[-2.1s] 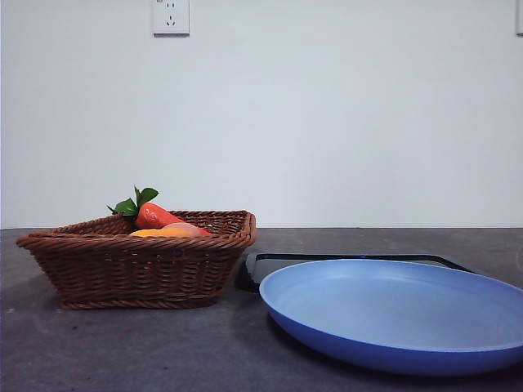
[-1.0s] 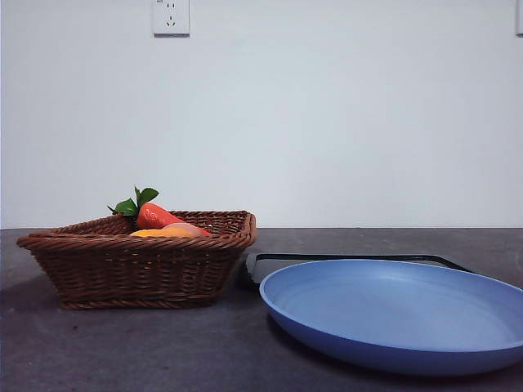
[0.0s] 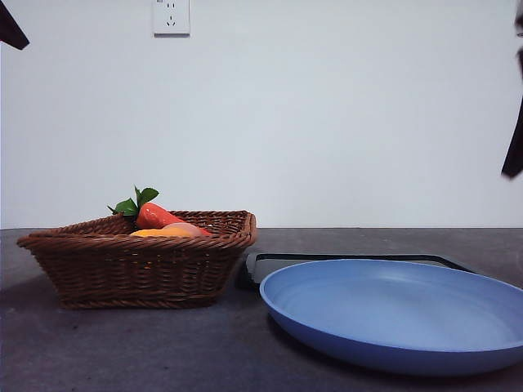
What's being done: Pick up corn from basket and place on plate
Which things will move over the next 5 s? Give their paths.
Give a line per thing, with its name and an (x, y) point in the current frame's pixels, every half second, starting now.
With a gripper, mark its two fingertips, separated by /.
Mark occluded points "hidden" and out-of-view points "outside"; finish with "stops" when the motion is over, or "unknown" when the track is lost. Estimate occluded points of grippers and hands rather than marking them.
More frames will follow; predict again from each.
orange corn cob: (169, 244) (169, 244) (169, 244) (169, 244) (169, 244) (169, 244) (166, 244) (182, 174) (298, 121) (331, 169) (354, 181)
blue plate: (402, 316) (402, 316) (398, 317) (424, 237) (444, 184) (451, 170) (450, 168) (439, 184) (385, 195) (378, 196) (380, 202)
left gripper: (29, 43)/(22, 49) (29, 43)/(22, 49) (30, 43)/(23, 48) (78, 80)/(41, 107) (143, 155)/(90, 178) (202, 237)/(150, 237) (196, 247)/(158, 243) (220, 178)/(174, 170) (344, 109)/(290, 119) (382, 166)/(327, 168) (397, 118)/(345, 149)
right gripper: (506, 176)/(521, 181) (482, 267)/(521, 285) (482, 298)/(503, 305) outside outside outside outside outside (464, 198)/(477, 204) (462, 196)/(475, 203) (461, 202)/(474, 208)

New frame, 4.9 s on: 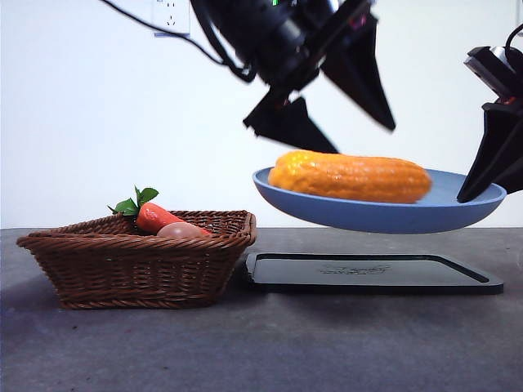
orange corn cob: (350, 178) (384, 206) (370, 234) (375, 249) stops
blue plate: (379, 200) (384, 214) (372, 244) (377, 258) stops
left gripper: (393, 129)/(341, 156) (421, 41)/(372, 101) (421, 42)/(371, 102) (420, 43)/(370, 103) (393, 56)/(346, 113) (331, 92)/(308, 120) (286, 93)/(280, 100) (248, 68)/(243, 74) outside outside outside
right gripper: (461, 200)/(474, 206) (459, 215)/(470, 222) (440, 243)/(451, 249) (448, 237)/(466, 247) (454, 144)/(481, 163) (459, 83)/(477, 97) (446, 95)/(454, 102) (417, 70)/(423, 77) (397, 43)/(402, 51) (393, 30)/(398, 38) (393, 29)/(398, 37)

